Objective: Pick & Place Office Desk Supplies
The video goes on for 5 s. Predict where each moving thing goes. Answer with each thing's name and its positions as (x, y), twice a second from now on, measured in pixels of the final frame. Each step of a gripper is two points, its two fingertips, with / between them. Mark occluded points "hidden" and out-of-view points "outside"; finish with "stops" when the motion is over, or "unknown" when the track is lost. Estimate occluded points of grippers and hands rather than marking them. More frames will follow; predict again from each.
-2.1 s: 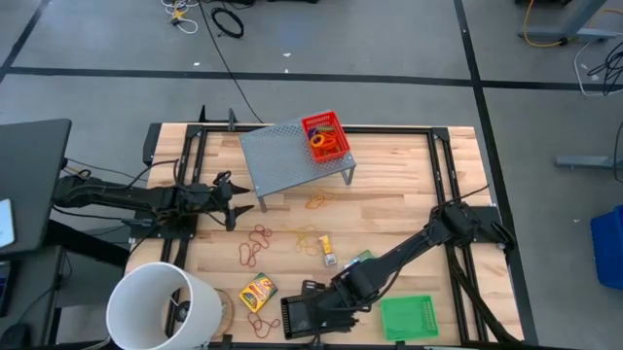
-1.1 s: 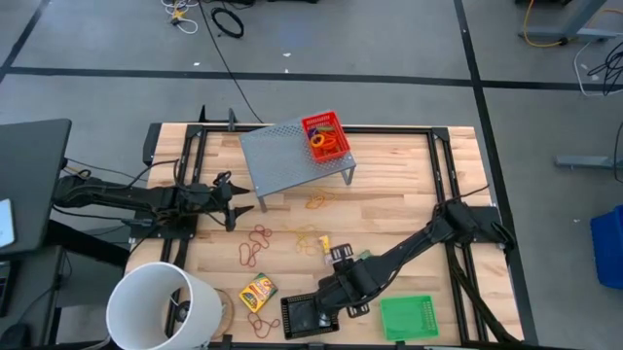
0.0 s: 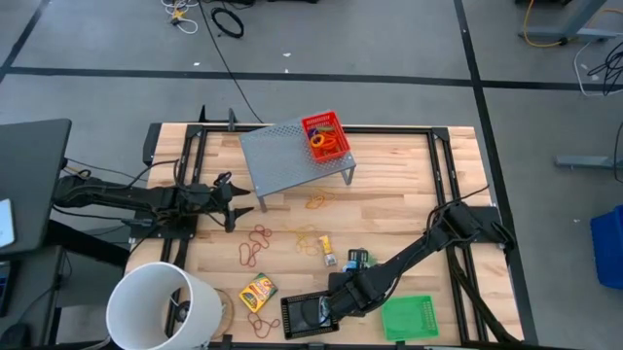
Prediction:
green and blue box: (360, 264) (360, 264) (360, 263) (357, 260) (356, 258) (354, 256) (349, 262) (347, 255) (330, 265) (320, 286) (313, 313)
robot's right gripper: (350, 280)/(350, 278) (352, 275)/(352, 275) (348, 287)/(348, 283) (356, 291)/(358, 273) (355, 279)/(358, 268) (356, 272)/(356, 272) (352, 276)/(352, 276) (352, 266)/(352, 266) (341, 272)/(341, 272) (324, 295)/(324, 295) (328, 307)/(328, 307)

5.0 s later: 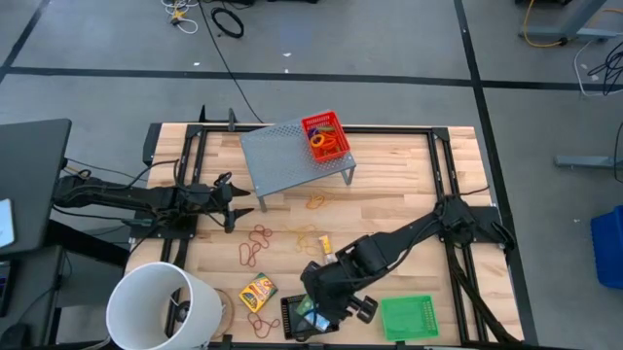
robot's left gripper: (251, 194)/(254, 209) (251, 194)/(254, 209) (251, 194)/(254, 208) (251, 194)/(254, 209) (251, 194)/(254, 209) (251, 194)/(254, 209) (251, 194)/(254, 209) (252, 196)/(255, 210) (255, 204)/(255, 219) stops
robot's right gripper: (328, 307)/(328, 307) (330, 311)/(330, 311) (324, 311)/(324, 311) (328, 306)/(328, 306) (330, 311)/(330, 311) (326, 311)/(324, 310) (319, 304)/(315, 303) (287, 286)/(284, 282) (317, 263)/(312, 247) (299, 280)/(294, 266) (353, 239)/(352, 225)

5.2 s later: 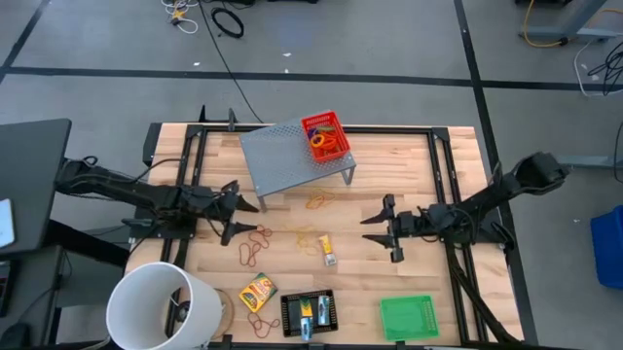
yellow crayon box: (258, 292) (258, 292) (258, 292) (258, 292) (258, 292) (265, 282) (276, 266) (283, 246) stops
robot's left gripper: (260, 212)/(258, 227) (268, 239)/(263, 253) (266, 265)/(259, 278) (261, 283)/(260, 284) (257, 288)/(257, 288) (263, 287)/(263, 287) (279, 258)/(279, 258) (286, 237)/(286, 237) (278, 242)/(278, 242) (268, 244)/(268, 244) (262, 239)/(262, 239)

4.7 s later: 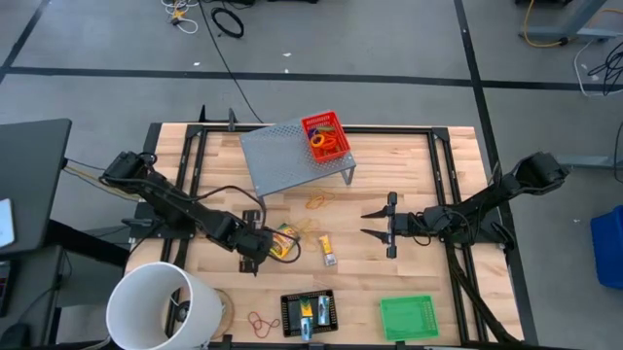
yellow crayon box: (283, 241) (283, 241) (292, 244) (299, 246) (305, 248) (302, 259) (301, 257) (303, 250) (305, 249) (314, 248) (329, 242)
robot's left gripper: (264, 243)/(264, 243) (263, 242)/(263, 242) (279, 252)/(279, 252) (297, 257)/(297, 257) (309, 247)/(309, 247) (294, 269)/(294, 269) (303, 242)/(303, 242) (285, 267)/(285, 267) (289, 264)/(289, 264) (305, 261)/(305, 261) (321, 253)/(321, 254)
robot's right gripper: (360, 230)/(361, 217) (360, 230)/(361, 217) (360, 230)/(361, 217) (360, 230)/(361, 217) (357, 235)/(356, 223) (354, 238)/(353, 225) (354, 238)/(354, 225) (355, 238)/(354, 226) (355, 238)/(354, 226) (355, 238)/(354, 226) (352, 241)/(349, 229)

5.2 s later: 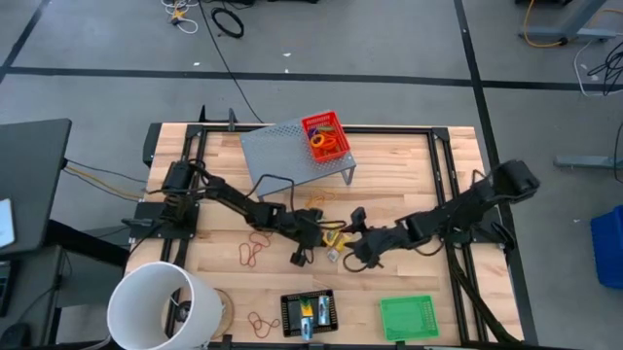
yellow crayon box: (335, 239) (333, 237) (332, 237) (331, 236) (331, 236) (330, 236) (330, 236) (330, 236) (328, 237) (325, 238) (322, 239)
robot's left gripper: (326, 245)/(326, 245) (325, 248)/(325, 248) (325, 249)/(325, 249) (324, 250)/(324, 250) (324, 250)/(324, 250) (324, 251)/(324, 251) (324, 251)/(324, 251) (324, 251)/(324, 251) (323, 257)/(323, 257) (322, 247)/(322, 247) (298, 226)/(297, 226)
robot's right gripper: (344, 243)/(339, 230) (342, 237)/(336, 227) (341, 230)/(337, 222) (339, 237)/(334, 228) (335, 236)/(330, 227) (333, 235)/(328, 227) (331, 235)/(326, 227) (328, 235)/(324, 229) (328, 233)/(328, 233) (333, 243)/(333, 243) (336, 247)/(336, 247)

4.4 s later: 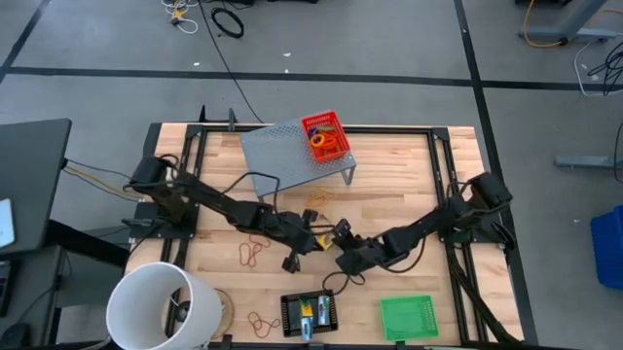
yellow crayon box: (326, 238) (323, 239) (318, 246) (309, 276) (304, 297) (306, 303) (308, 307) (310, 309) (309, 308) (302, 308) (298, 308)
robot's left gripper: (323, 249)/(323, 250) (304, 232)/(304, 232) (286, 218)/(286, 219) stops
robot's right gripper: (333, 240)/(333, 240) (336, 247)/(336, 247) (331, 252)/(331, 252) (325, 279)/(325, 279) (320, 296)/(320, 296) (319, 306)/(319, 306) (319, 299)/(319, 299) (327, 310)/(327, 310) (327, 308)/(327, 308) (326, 306)/(323, 305) (325, 289)/(319, 286)

